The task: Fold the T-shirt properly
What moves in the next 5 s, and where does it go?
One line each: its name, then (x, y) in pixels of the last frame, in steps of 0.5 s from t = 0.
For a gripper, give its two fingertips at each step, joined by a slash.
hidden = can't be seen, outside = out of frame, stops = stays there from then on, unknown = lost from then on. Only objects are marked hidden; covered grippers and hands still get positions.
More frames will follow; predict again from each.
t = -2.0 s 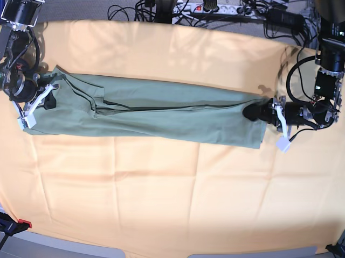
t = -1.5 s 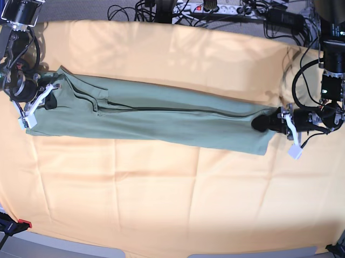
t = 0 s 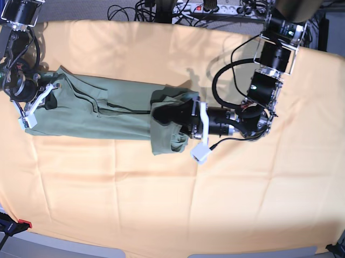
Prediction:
green T-shirt: (111, 110) (112, 109) (113, 109) (113, 109) (113, 109) (108, 105) (96, 107) (112, 109) (129, 112) stops
robot's left gripper: (158, 119)/(157, 117) (150, 114)/(146, 102) (164, 134)/(164, 134) (208, 149)/(208, 149) (227, 148)/(227, 148) (227, 148)/(227, 148) (228, 148)/(228, 147) (227, 146)/(227, 146) (226, 141)/(226, 141) (226, 142)/(226, 142) (220, 142)/(220, 142)
robot's right gripper: (59, 105)/(58, 105) (62, 104)/(56, 105) (39, 126)/(27, 128) (34, 109)/(23, 104) (55, 101)/(48, 98) (46, 103)/(45, 103) (32, 119)/(31, 120) (87, 125)/(85, 126) (147, 117)/(145, 119) (174, 118)/(158, 139) (120, 162)/(120, 163)

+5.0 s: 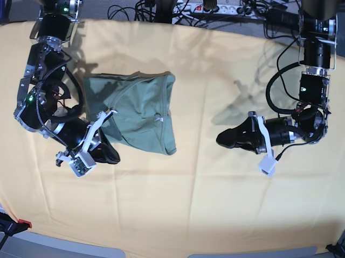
green T-shirt: (131, 112) (131, 112) (131, 112) (131, 111) (131, 112) (132, 114) (132, 114) (133, 108) (134, 100) (133, 95) (132, 91)
robot's left gripper: (220, 142)/(220, 142) (160, 90)/(160, 89) (148, 74)/(148, 74) (152, 76)/(152, 76) (156, 92)/(156, 92) (176, 155)/(176, 154) (182, 163)/(182, 163) (185, 149)/(185, 148) (186, 137)/(186, 137) (186, 137)/(186, 137) (197, 109)/(197, 108)
robot's right gripper: (120, 162)/(120, 163) (99, 166)/(99, 166) (101, 152)/(100, 153) (113, 139)/(113, 139) (107, 127)/(106, 127) (101, 111)/(101, 111) (83, 135)/(82, 135) (99, 117)/(99, 117) (101, 76)/(101, 76) (89, 73)/(88, 73) (36, 87)/(35, 87)

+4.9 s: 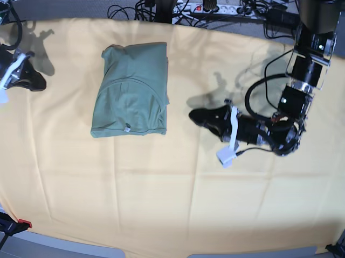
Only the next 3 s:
robot's left gripper: (193, 118)/(193, 118) (245, 77)/(245, 77) (270, 0)/(270, 0) outside outside outside (193, 2)/(193, 2)
robot's right gripper: (43, 89)/(43, 90) (14, 50)/(14, 50) outside outside outside outside outside

